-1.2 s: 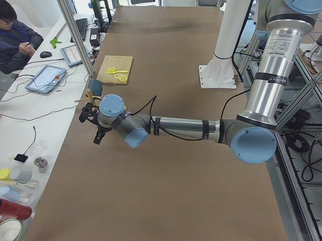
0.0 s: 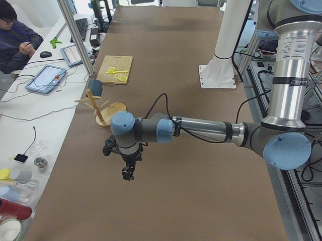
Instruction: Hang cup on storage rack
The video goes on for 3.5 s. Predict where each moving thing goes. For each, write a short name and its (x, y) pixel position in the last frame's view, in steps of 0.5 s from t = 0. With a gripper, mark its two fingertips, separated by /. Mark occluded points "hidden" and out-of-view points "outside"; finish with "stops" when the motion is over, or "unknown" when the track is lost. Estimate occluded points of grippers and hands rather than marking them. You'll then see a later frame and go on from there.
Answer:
robot's left gripper: (132, 178)/(139, 161) (141, 178)/(145, 159) (145, 177)/(149, 159) (148, 181)/(152, 163) (150, 183)/(154, 165) stops

